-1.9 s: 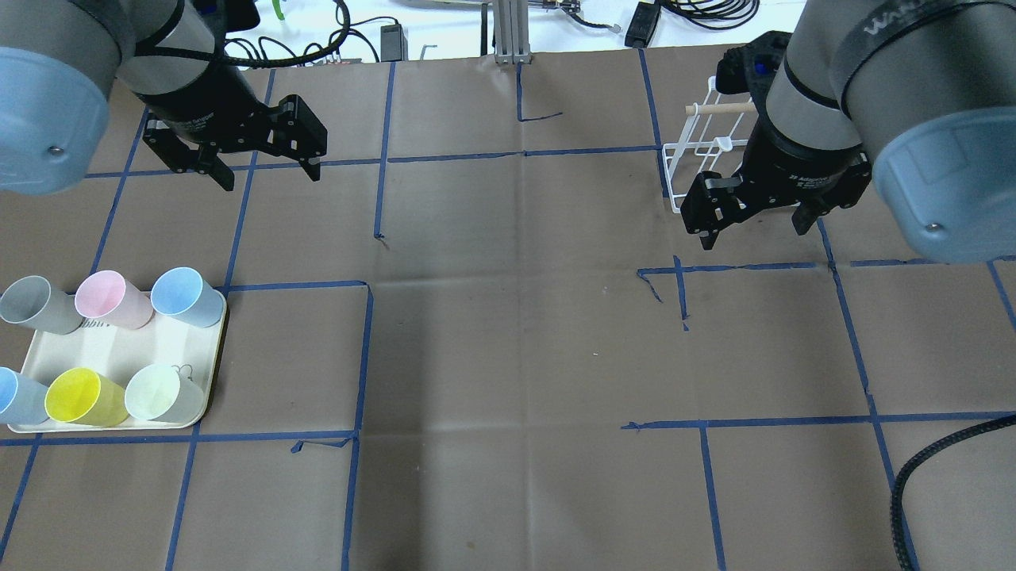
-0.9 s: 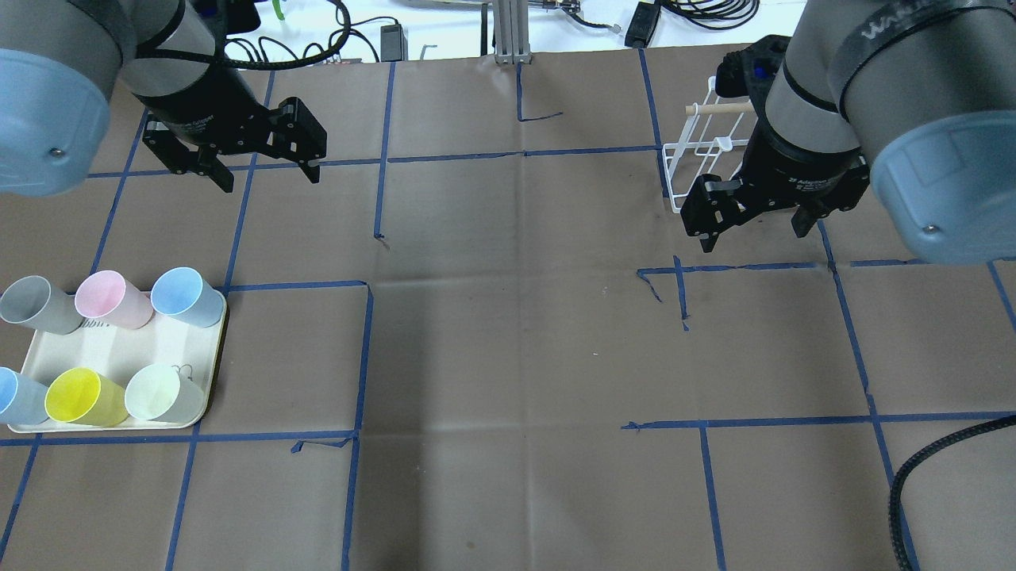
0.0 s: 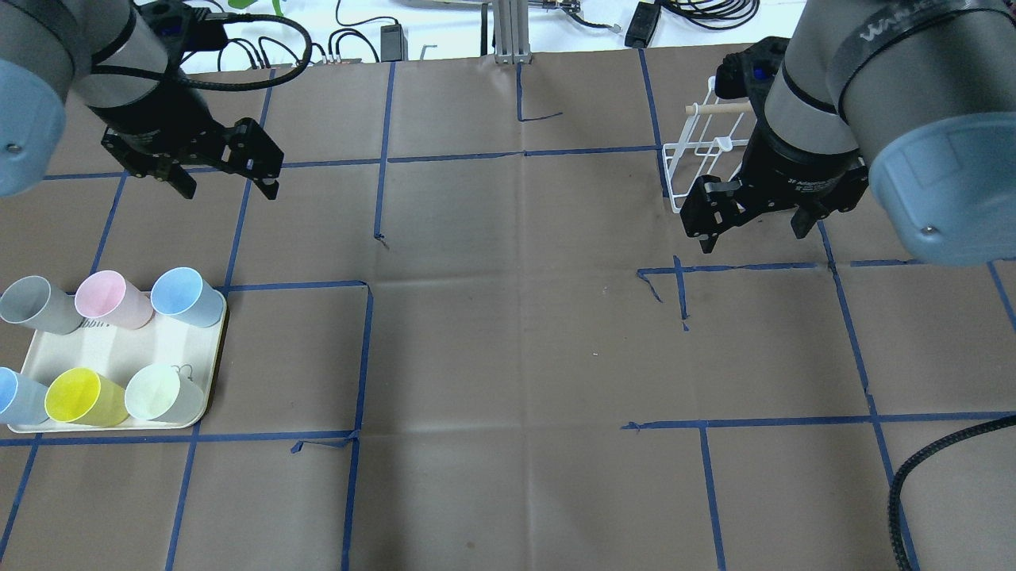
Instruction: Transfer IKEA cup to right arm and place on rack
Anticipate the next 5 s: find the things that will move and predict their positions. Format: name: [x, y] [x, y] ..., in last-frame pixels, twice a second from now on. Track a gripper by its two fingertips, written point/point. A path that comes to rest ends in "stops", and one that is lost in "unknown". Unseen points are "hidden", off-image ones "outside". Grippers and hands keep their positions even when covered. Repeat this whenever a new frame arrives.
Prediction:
light blue cup: [187, 297] [187, 297] [187, 297] [187, 298] [187, 300] [187, 301] [186, 302] [180, 303] [166, 291] [109, 243] [145, 188]
robot's left gripper: [202, 192]/[278, 192] [105, 249]/[175, 248] [100, 285]/[165, 285] [121, 284]/[183, 284] [151, 285]/[209, 286] [164, 293]/[220, 294] [169, 296]/[220, 297] [192, 298]/[200, 298] [171, 276]/[172, 276] [102, 221]/[104, 221] [105, 191]/[106, 191]
robot's right gripper: [706, 245]/[790, 233] [705, 234]/[788, 222] [705, 232]/[788, 219] [704, 231]/[788, 219] [703, 218]/[787, 205] [686, 196]/[767, 186] [662, 189]/[740, 188] [648, 176]/[723, 192] [621, 144]/[688, 179] [600, 136]/[652, 188] [586, 109]/[623, 172]

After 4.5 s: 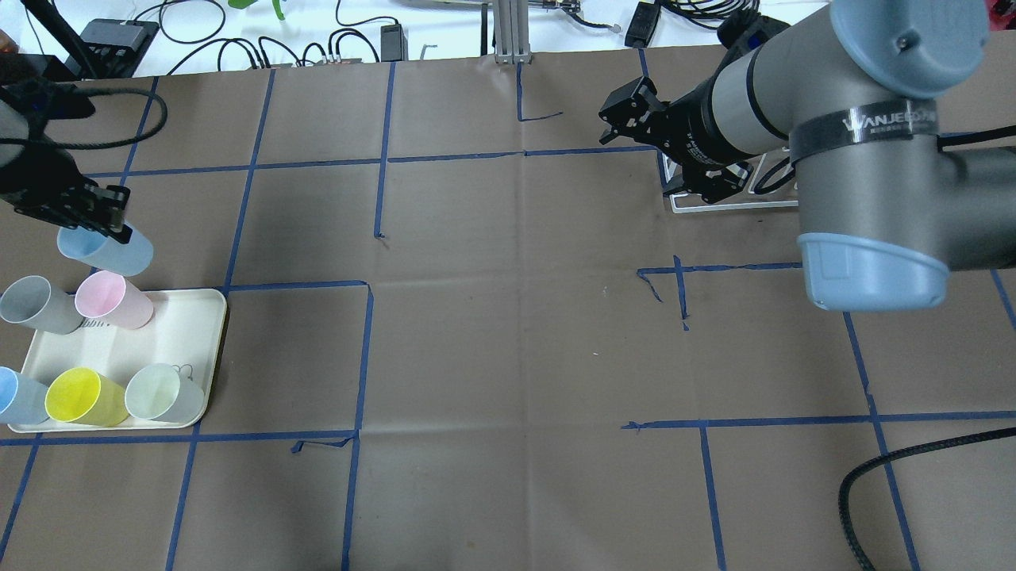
light blue cup: [106, 247] [143, 192] [179, 137] [234, 92] [318, 62] [381, 71] [415, 85] [444, 96] [473, 107] stops
robot's left gripper: [106, 224]/[108, 224] [101, 195]/[102, 195] [178, 122]/[179, 122] [261, 54]/[262, 54] [336, 57]/[337, 57] [393, 94]/[394, 94] [418, 96]/[419, 96] [457, 113]/[458, 113] [480, 134]/[481, 135] stops
robot's right gripper: [602, 137]/[656, 188] [586, 112]/[624, 175] [591, 76]/[620, 146] [595, 64]/[618, 138] [594, 70]/[617, 143] [599, 61]/[616, 137] [595, 66]/[607, 140] [561, 73]/[578, 146] [513, 78]/[535, 148] [505, 83]/[526, 152] [486, 84]/[507, 153]

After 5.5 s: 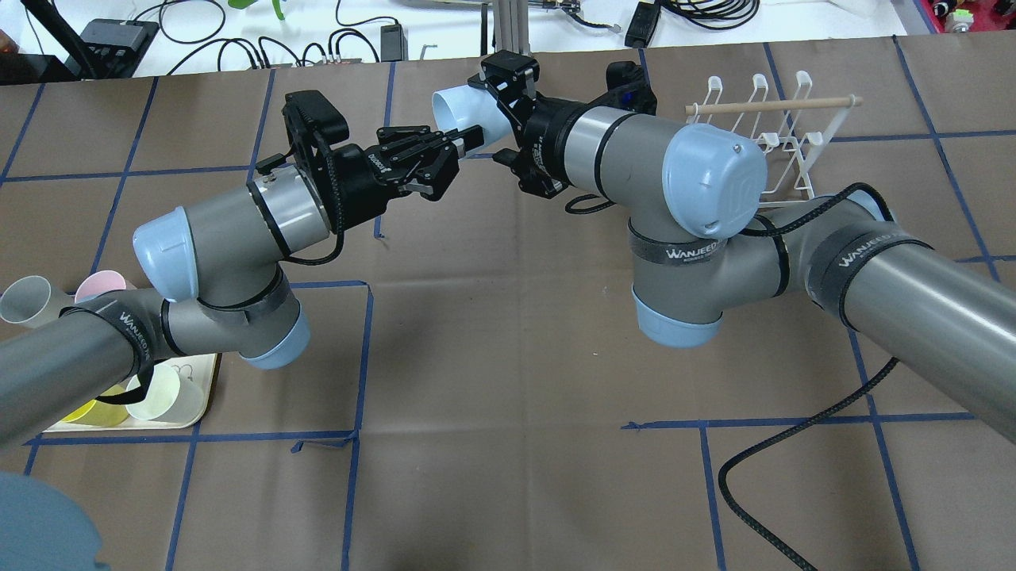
light blue cup: [476, 111] [476, 112] [476, 112] [476, 112] [476, 111] [499, 101] [556, 76] [615, 60] [699, 38] [730, 31] [733, 33]
robot's left gripper: [480, 131]/[481, 132] [480, 130]/[481, 131] [480, 130]/[481, 130] [476, 126]/[483, 131] [456, 115]/[486, 135] [421, 103]/[464, 129] [358, 85]/[401, 106] [318, 77]/[367, 83] [310, 62]/[363, 53] [320, 82]/[384, 73] [280, 168]/[353, 162]
robot's right gripper: [477, 80]/[497, 149] [474, 72]/[493, 141] [470, 83]/[486, 136] [471, 83]/[486, 136] [470, 81]/[486, 133] [483, 73]/[500, 124] [546, 40]/[574, 80] [618, 13]/[659, 29] [688, 8]/[734, 10] [714, 4]/outside [707, 29]/[750, 20]

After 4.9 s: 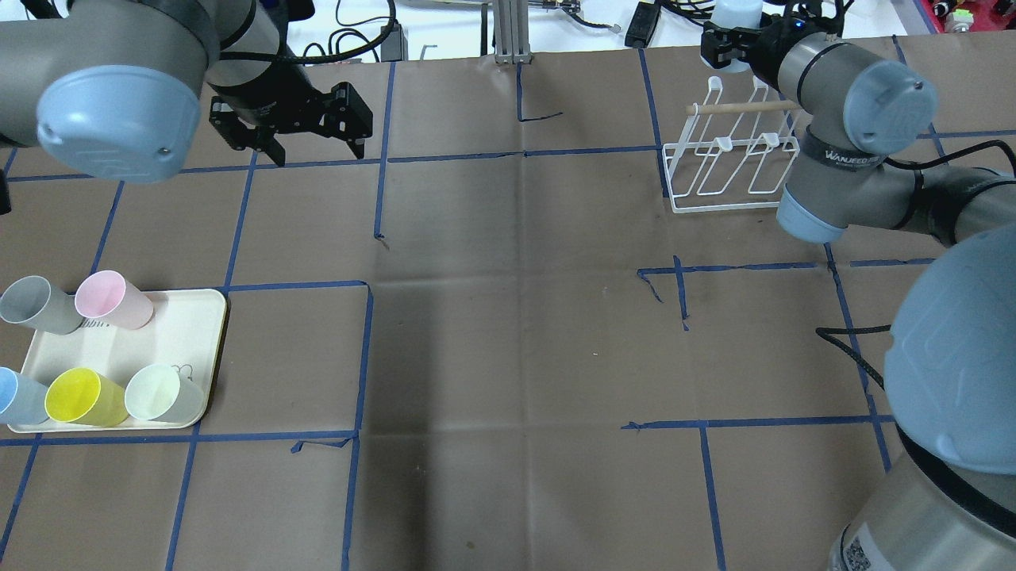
light blue cup: [733, 32] [731, 39] [721, 65] [713, 92] [710, 105] stops
off-white cup: [163, 395] [163, 395] [163, 395] [163, 395] [163, 395] [163, 395] [163, 395] [163, 395] [163, 396] [160, 396] [129, 367]
robot's left gripper: [289, 154]/[360, 147] [255, 187]/[332, 181] [236, 190]/[313, 188] [158, 225]/[232, 222] [78, 314]/[151, 307] [77, 359]/[150, 352] [123, 380]/[189, 374] [144, 388]/[205, 385] [158, 395]/[204, 394] [181, 398]/[187, 397] [150, 367]/[152, 367]
robot's right gripper: [709, 25]/[752, 15] [703, 43]/[745, 33] [698, 59]/[739, 50] [693, 62]/[748, 52] [700, 31]/[759, 21] outside outside/[645, 3] outside/[607, 27] stops

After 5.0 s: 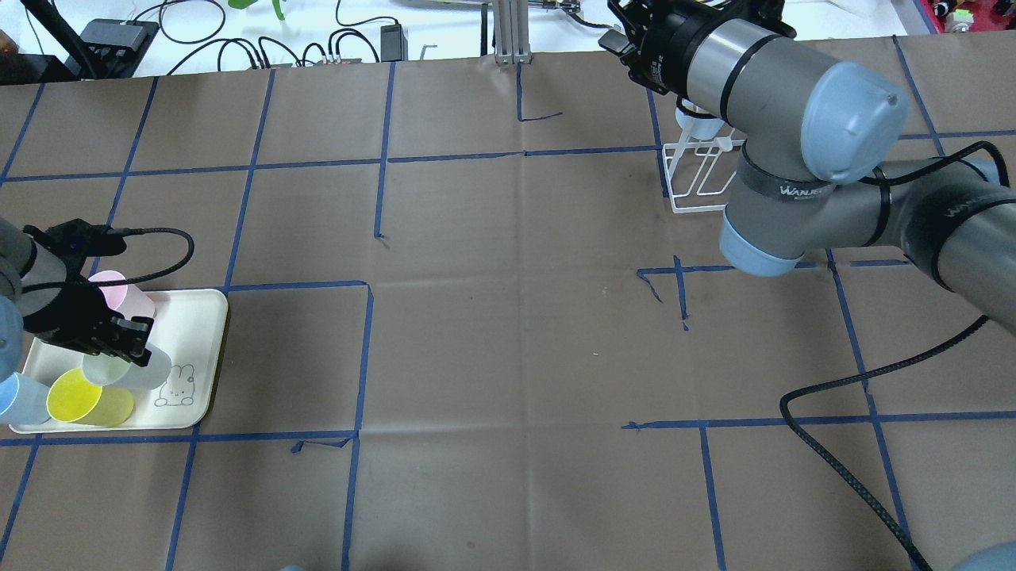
off-white cup: [127, 365] [58, 288] [49, 226] [142, 124] [226, 45] [288, 33] [345, 50] [402, 67] [439, 96] [464, 105] [465, 106]
robot's left gripper: [146, 363]/[148, 363] [66, 282]/[67, 282] [74, 195]/[76, 195] [175, 86]/[177, 86] [255, 36]/[256, 36] [322, 44]/[323, 44] [378, 69]/[379, 70] [413, 94]/[414, 95] [443, 125]/[444, 126] [461, 130]/[462, 131] [462, 131]/[463, 132]
robot's right gripper: outside/[603, 34] outside/[603, 33] outside/[603, 35] outside/[602, 35] outside/[602, 34] outside/[598, 40] outside/[595, 66] [595, 17]/[591, 90] [578, 31]/[577, 103] [550, 53]/[559, 121] [521, 63]/[536, 130]

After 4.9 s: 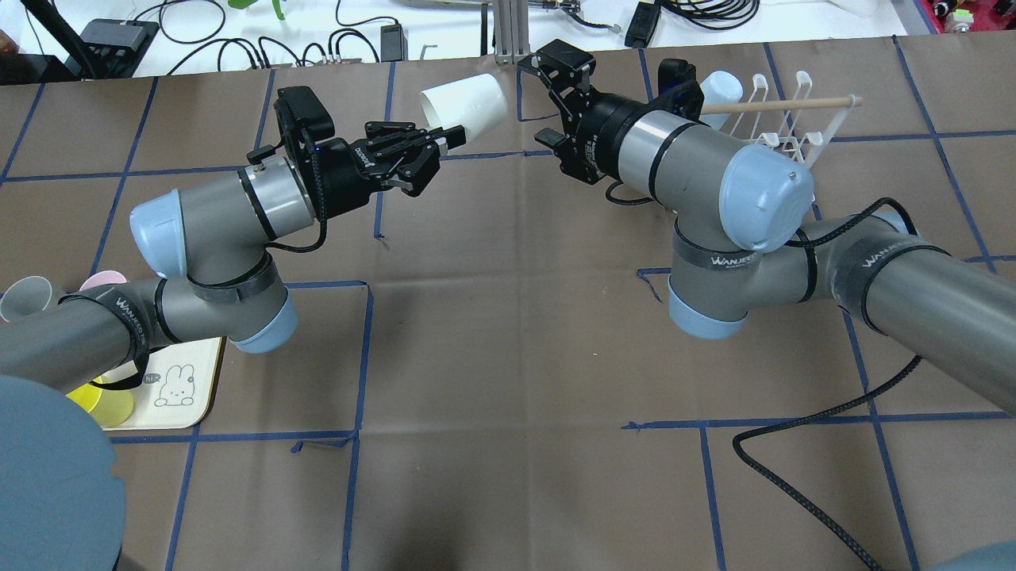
off-white cup: [465, 106] [465, 106] [465, 106] [465, 106] [465, 106] [465, 106] [465, 106] [465, 105] [465, 100] [499, 76] [556, 46]
robot's left gripper: [462, 131]/[463, 132] [463, 131]/[464, 132] [462, 131]/[463, 132] [462, 131]/[463, 132] [462, 130]/[463, 131] [462, 130]/[463, 131] [462, 129]/[463, 130] [460, 125]/[464, 128] [448, 110]/[467, 127] [417, 99]/[452, 127] [357, 86]/[390, 112]
robot's right gripper: [527, 63]/[541, 130] [502, 66]/[519, 132] [472, 67]/[492, 131] [462, 72]/[483, 135] [460, 75]/[481, 138] [458, 73]/[479, 135] [459, 75]/[477, 125] [460, 76]/[476, 122] [460, 71]/[476, 118] [492, 40]/[506, 88] [565, 2]/[579, 49]

